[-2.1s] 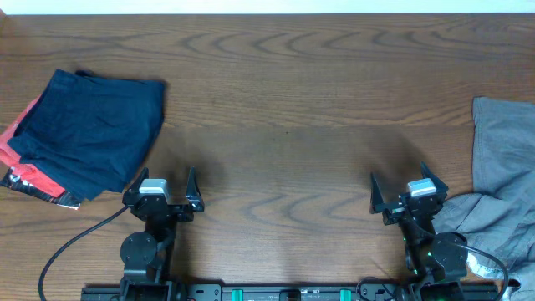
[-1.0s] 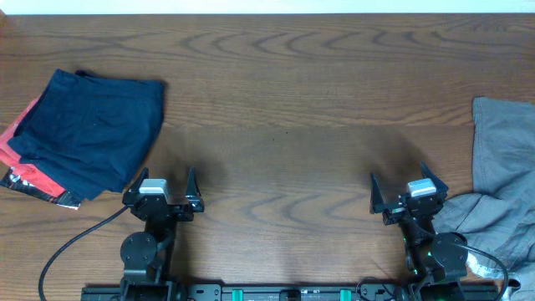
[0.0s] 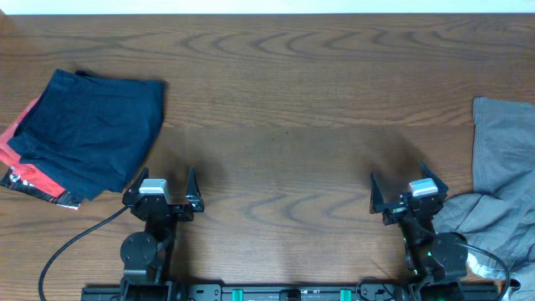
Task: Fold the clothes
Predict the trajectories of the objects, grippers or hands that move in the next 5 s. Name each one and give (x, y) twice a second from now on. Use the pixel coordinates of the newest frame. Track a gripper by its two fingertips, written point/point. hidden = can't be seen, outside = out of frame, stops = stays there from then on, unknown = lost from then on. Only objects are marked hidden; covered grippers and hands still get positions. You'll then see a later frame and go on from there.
grey shorts: (512, 189) (512, 189) (512, 189) (512, 189) (512, 189) (479, 177) (435, 162) (410, 152) (385, 143) (375, 139) (375, 139)
robot's left gripper: (149, 169)/(192, 170) (159, 173)/(200, 174) (155, 168)/(198, 165) (156, 165)/(199, 161) (157, 165)/(200, 161) (157, 165)/(200, 161) (157, 164)/(200, 160) (157, 161)/(200, 157) (187, 140)/(224, 133) (239, 131)/(267, 120) (270, 128)/(293, 114)
robot's right gripper: (372, 173)/(418, 163) (379, 170)/(425, 164) (385, 169)/(433, 165) (403, 185)/(449, 193) (416, 214)/(448, 230) (417, 202)/(417, 202) (321, 108)/(321, 108) (313, 132)/(350, 126) (414, 171)/(456, 192) (426, 186)/(466, 213) (424, 192)/(465, 219)

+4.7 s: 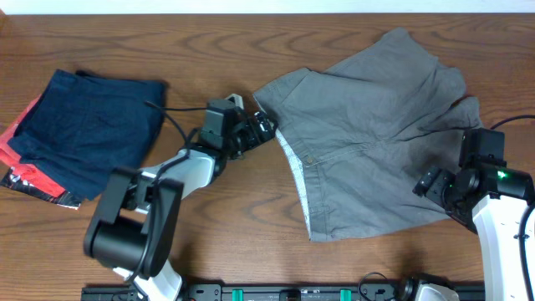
grey shorts: (375, 139) (375, 139) (373, 136) (362, 133) (319, 125) (311, 132) (299, 135) stops
robot's left gripper: (254, 133)/(279, 120) (276, 127)/(295, 114) (280, 110)/(281, 110) (263, 103)/(264, 102) (222, 109)/(235, 91) (217, 147)/(239, 130) (179, 188)/(213, 171) (201, 224)/(237, 206) (232, 241)/(258, 210) (233, 247)/(247, 220) (231, 251)/(243, 229)
robot's right gripper: (425, 190)/(465, 217) (424, 193)/(465, 219) (424, 193)/(465, 219) (424, 193)/(465, 219) (420, 186)/(460, 212) (420, 184)/(458, 211) (420, 180)/(458, 207) (414, 175)/(451, 201) stops

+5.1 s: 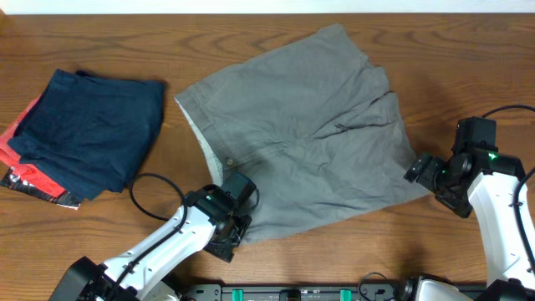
grey shorts: (298, 137) (298, 138) (298, 137) (298, 135) (298, 135) (316, 127) (335, 134) (339, 132) (323, 131) (304, 131) (297, 131)
robot's left gripper: (230, 252)/(242, 231) (230, 243)/(237, 231) (233, 232)/(237, 229) (229, 218)/(232, 216) (228, 217)/(230, 215) (230, 195)/(231, 194) (228, 184)/(229, 183) (214, 164)/(215, 163) (194, 128)/(194, 128) (184, 129)/(192, 122) (165, 123)/(181, 104)
robot's right gripper: (412, 176)/(449, 201) (412, 176)/(449, 202) (410, 177)/(447, 202) (398, 182)/(431, 206) (409, 187)/(409, 187) (461, 166)/(461, 166) (505, 162)/(505, 162) (475, 82)/(475, 82) (404, 56)/(404, 56) (367, 64)/(380, 66) (370, 70)/(383, 71)

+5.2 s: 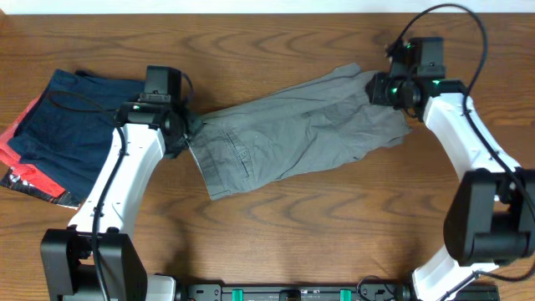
grey shorts: (297, 131) (305, 140) (322, 152) (326, 154) (326, 153) (326, 151) (310, 148) (293, 145) (275, 142) stops
robot's left gripper: (180, 142)/(193, 128) (209, 167)/(222, 156) (222, 195)/(238, 187) (222, 196)/(237, 188) (204, 189)/(234, 175) (208, 162)/(240, 148) (236, 164)/(241, 162) (224, 153)/(225, 153) (221, 135)/(221, 135) (220, 132)/(221, 131) (218, 132)/(219, 131)
robot's right gripper: (366, 90)/(376, 91) (362, 140)/(375, 142) (389, 164)/(403, 167) (373, 91)/(388, 96) (380, 86)/(400, 92) (388, 108)/(414, 115) (378, 122)/(405, 125) (344, 143)/(344, 143) (270, 163)/(270, 163) (280, 153)/(282, 152) (358, 145)/(360, 145)

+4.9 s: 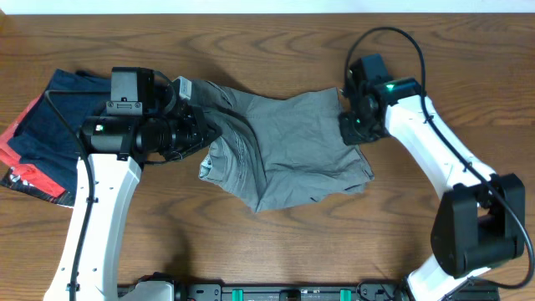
grey shorts: (278, 145) (278, 144) (286, 147) (288, 152) (291, 150) (298, 147) (314, 138) (320, 134) (321, 133) (322, 146) (323, 153)
robot's left gripper: (218, 132)/(219, 131) (231, 122)/(232, 122) (298, 131)/(299, 131) (298, 132)/(313, 128) (252, 132)/(270, 127) (243, 168)/(261, 163) (259, 194)/(276, 190) (247, 124)/(281, 119) (247, 122)/(275, 119) (265, 185)/(276, 183) (252, 165)/(286, 160)
robot's right gripper: (354, 139)/(357, 139) (347, 169)/(349, 169) (330, 176)/(333, 176) (349, 184)/(358, 184) (353, 113)/(361, 112) (297, 182)/(301, 181) (340, 172)/(348, 171) (351, 124)/(368, 124) (341, 151)/(358, 151) (360, 151)/(380, 151) (372, 151)/(393, 152)

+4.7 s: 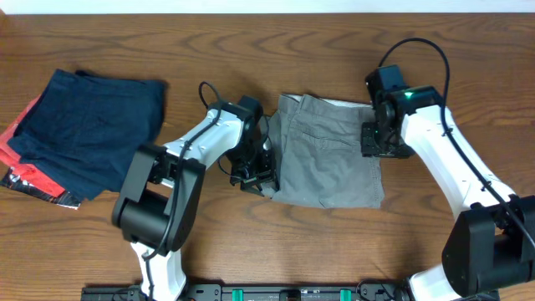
grey shorts: (323, 153) (323, 153) (323, 153) (354, 167) (362, 171) (363, 172) (364, 173) (358, 171) (287, 140) (137, 94) (90, 111)
robot's left gripper: (266, 193)/(279, 190) (255, 140)/(289, 139) (263, 128)/(294, 124) (304, 140)/(322, 138) (309, 146)/(337, 143) (304, 161)/(333, 155) (314, 160)/(347, 157) (340, 166)/(342, 166) (272, 130)/(274, 130) (80, 92)/(81, 90) (51, 120)/(53, 118)
robot's right gripper: (370, 151)/(391, 152) (372, 151)/(393, 152) (372, 153)/(393, 154) (372, 153)/(393, 154) (374, 159)/(390, 162) (376, 170)/(391, 173) (375, 170)/(390, 173) (374, 172)/(389, 174) (387, 136)/(406, 139) (394, 140)/(414, 143) (394, 141)/(414, 144)

